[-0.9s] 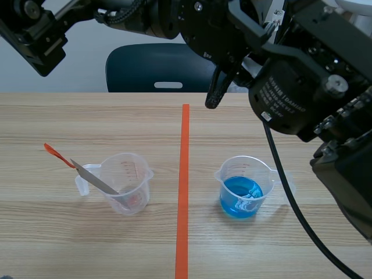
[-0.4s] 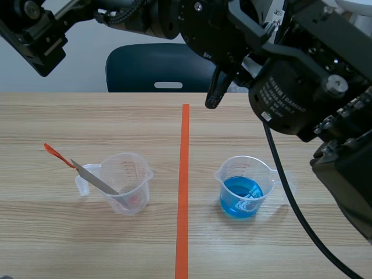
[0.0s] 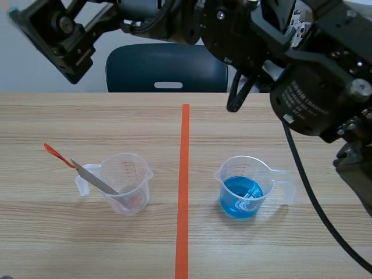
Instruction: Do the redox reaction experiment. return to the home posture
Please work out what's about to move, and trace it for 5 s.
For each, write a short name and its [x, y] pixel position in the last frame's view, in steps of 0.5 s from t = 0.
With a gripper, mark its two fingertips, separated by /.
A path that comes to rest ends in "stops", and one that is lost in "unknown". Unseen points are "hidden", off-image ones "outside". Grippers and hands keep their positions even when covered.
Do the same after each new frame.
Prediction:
robot's left gripper: outside outside outside outside outside outside outside outside outside outside/[9, 145] outside/[8, 145]
robot's right gripper: [15, 6]/outside [148, 36]/outside [225, 102]/[270, 65] [252, 94]/[303, 41] [269, 56]/outside [275, 98]/[342, 37] [308, 79]/outside [303, 81]/outside [298, 68]/outside [294, 57]/outside [295, 59]/outside

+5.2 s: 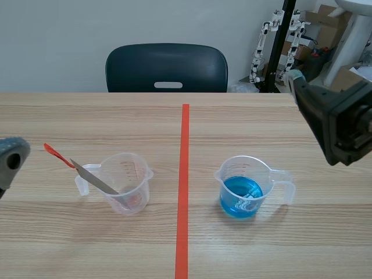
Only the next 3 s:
robot's left gripper: outside/[8, 145] outside/[10, 147] outside/[30, 181] stops
robot's right gripper: [296, 69]/outside [284, 131]/[355, 71] [287, 135]/[357, 73] [287, 135]/[357, 73] [287, 134]/[357, 72] [287, 134]/[357, 72] [286, 131]/[356, 68]

